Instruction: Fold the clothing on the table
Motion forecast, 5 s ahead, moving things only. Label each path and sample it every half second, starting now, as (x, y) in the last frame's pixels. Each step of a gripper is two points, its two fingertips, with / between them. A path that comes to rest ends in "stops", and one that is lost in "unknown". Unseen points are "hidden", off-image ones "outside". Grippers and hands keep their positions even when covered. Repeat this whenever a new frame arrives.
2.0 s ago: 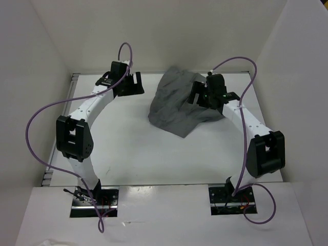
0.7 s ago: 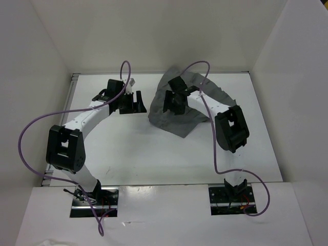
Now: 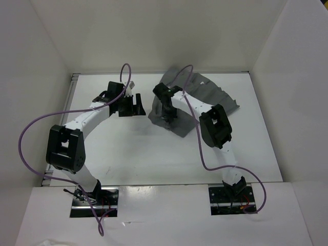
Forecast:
grey pleated skirt: (187, 101) (161, 91) (164, 105) (172, 125) (172, 124) (169, 111) (165, 82) (174, 97) (161, 90) (149, 101) (166, 109)
robot's left gripper: (133, 115)/(145, 114) (132, 113)/(144, 112) (131, 115)/(144, 114) (133, 118)/(145, 116) (134, 119)/(146, 117) (134, 119)/(146, 118) (129, 117)/(141, 115) (131, 119)/(142, 116) (120, 115)/(132, 111) (119, 117)/(131, 112) (132, 126)/(137, 124)
robot's right gripper: (169, 122)/(169, 122) (164, 59)/(164, 59) (193, 132)/(193, 132) (197, 139)/(207, 140) (200, 148)/(210, 149) (201, 142)/(201, 142) (175, 58)/(175, 58) (200, 121)/(200, 121) (149, 75)/(149, 75) (179, 102)/(179, 102) (201, 130)/(201, 130)

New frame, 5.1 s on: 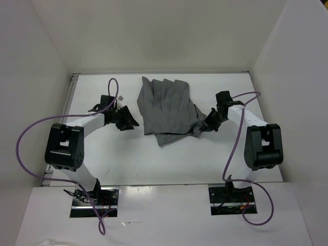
grey pleated skirt: (169, 110) (169, 110) (168, 109) (167, 110) (164, 112) (161, 113) (162, 114) (164, 115) (166, 116) (164, 93) (164, 89)
robot's left gripper: (134, 128)/(139, 125) (143, 133)/(148, 129) (147, 130)/(147, 130) (138, 120)/(138, 120) (134, 132)/(134, 132) (136, 132)/(136, 132) (135, 133)/(137, 132) (135, 133)/(140, 130) (146, 134)/(146, 134) (136, 83)/(136, 83) (133, 81)/(133, 81)
robot's right gripper: (201, 130)/(201, 130) (201, 130)/(201, 130) (205, 129)/(205, 129) (202, 128)/(202, 128) (203, 131)/(208, 133) (190, 140)/(200, 142) (193, 144)/(193, 144) (198, 144)/(198, 144) (199, 143)/(199, 143) (200, 85)/(200, 85) (203, 79)/(203, 79)

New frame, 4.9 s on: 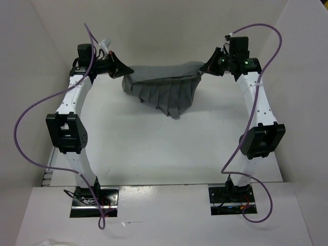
grey pleated skirt: (163, 87) (167, 98) (161, 119) (157, 122) (154, 119) (153, 118) (155, 120) (157, 123) (159, 126) (160, 129) (160, 129)
robot's left gripper: (133, 71)/(133, 71) (124, 81)/(124, 81) (133, 100)/(133, 100) (126, 50)/(126, 50) (134, 152)/(137, 147) (133, 116)/(136, 112) (133, 111)/(133, 111) (133, 116)/(133, 116) (136, 111)/(136, 111) (160, 131)/(160, 131) (159, 141)/(159, 141)
robot's right gripper: (202, 69)/(202, 69) (219, 77)/(219, 77) (197, 93)/(197, 93) (206, 58)/(206, 58) (198, 138)/(205, 142) (197, 104)/(201, 106) (179, 116)/(179, 116) (178, 136)/(183, 137) (200, 92)/(208, 96) (201, 105)/(201, 105) (200, 101)/(205, 103)

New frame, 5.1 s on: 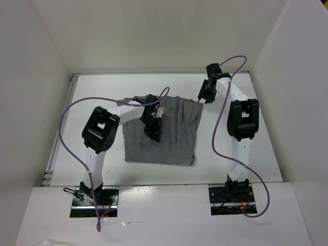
grey pleated skirt: (160, 129) (160, 129) (158, 129) (155, 129) (154, 129) (154, 129) (154, 130) (153, 130) (150, 126) (168, 101) (165, 119)
robot's left gripper: (159, 141)/(159, 141) (159, 141)/(159, 141) (157, 143)/(157, 143) (139, 122)/(147, 122) (122, 153)/(131, 151) (124, 160)/(130, 159) (128, 165)/(132, 164) (133, 168)/(133, 168) (134, 163)/(134, 163) (137, 124)/(137, 124) (136, 139)/(136, 139)
robot's right gripper: (200, 101)/(205, 103) (198, 111)/(198, 111) (208, 89)/(217, 92) (190, 123)/(199, 126) (182, 141)/(191, 144) (184, 144)/(194, 147) (186, 141)/(196, 144) (190, 150)/(199, 152) (189, 141)/(189, 141) (191, 130)/(191, 130) (191, 147)/(191, 147)

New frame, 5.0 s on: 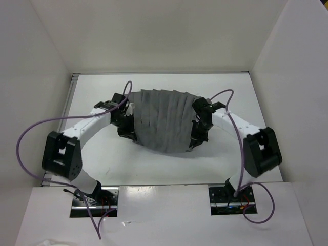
grey pleated skirt: (165, 119) (161, 114) (157, 105) (160, 120) (153, 113) (149, 107) (154, 106) (158, 111) (155, 115) (155, 116) (159, 107)
robot's left gripper: (136, 139)/(136, 139) (129, 120)/(129, 120) (129, 119)/(129, 119) (131, 131)/(131, 131) (125, 128)/(125, 128) (125, 119)/(125, 119) (135, 106)/(135, 106) (121, 132)/(131, 123) (126, 148)/(133, 142) (135, 144)/(135, 144) (133, 120)/(133, 120)
robot's right gripper: (191, 147)/(191, 147) (195, 125)/(195, 125) (190, 118)/(190, 118) (192, 144)/(192, 144) (187, 122)/(187, 122) (181, 102)/(181, 102) (187, 130)/(187, 130) (188, 137)/(188, 137) (189, 137)/(189, 137) (189, 138)/(189, 138) (185, 129)/(185, 129)

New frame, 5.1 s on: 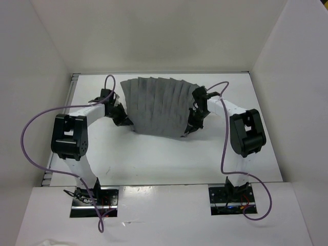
grey pleated skirt: (160, 106) (157, 108) (152, 104) (149, 102) (151, 118) (146, 118) (148, 114) (149, 109) (151, 108) (153, 109) (155, 111)
robot's left gripper: (132, 124)/(132, 124) (129, 145)/(129, 145) (121, 128)/(121, 128) (121, 113)/(121, 113) (121, 125)/(121, 125) (120, 120)/(120, 120) (111, 117)/(115, 106) (117, 117)/(117, 116) (127, 132)/(127, 132) (120, 109)/(120, 109) (118, 111)/(119, 111)
robot's right gripper: (186, 134)/(186, 134) (190, 148)/(190, 148) (185, 123)/(185, 123) (181, 111)/(181, 111) (185, 115)/(185, 115) (178, 112)/(178, 112) (171, 76)/(176, 79) (179, 79)/(181, 80) (175, 97)/(175, 97) (186, 125)/(186, 125) (161, 77)/(168, 77)

